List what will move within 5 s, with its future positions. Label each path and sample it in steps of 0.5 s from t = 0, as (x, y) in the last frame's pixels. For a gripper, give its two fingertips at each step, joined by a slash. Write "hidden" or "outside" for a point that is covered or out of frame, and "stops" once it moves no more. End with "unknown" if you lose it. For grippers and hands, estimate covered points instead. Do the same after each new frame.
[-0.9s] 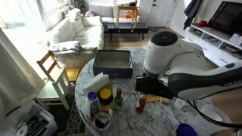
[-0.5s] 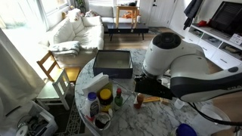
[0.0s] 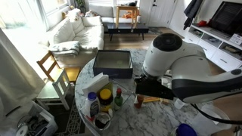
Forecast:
orange hot sauce bottle: (140, 100) (140, 101) (140, 104) (140, 104) (140, 104) (140, 104) (140, 104) (141, 101) (137, 93) (130, 82) (123, 72)
gripper: (147, 86)/(142, 85) (146, 87)/(141, 87) (146, 89)/(139, 90) (151, 88)/(136, 89) (152, 89)/(136, 91) (149, 91)/(138, 92) (147, 94)/(140, 95) (146, 94)/(141, 95) (147, 81)/(142, 82) (144, 60)/(139, 61) (131, 58)/(126, 59)

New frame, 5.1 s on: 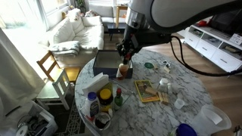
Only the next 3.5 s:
orange hot sauce bottle: (123, 70) (119, 79) (116, 88) (116, 91) stops
gripper: (129, 59)/(124, 60) (121, 69)/(117, 71) (120, 77)/(116, 79) (120, 83)/(115, 85) (119, 86)/(115, 88) (120, 78)/(110, 84) (126, 66)/(112, 70) (127, 60)/(113, 64)

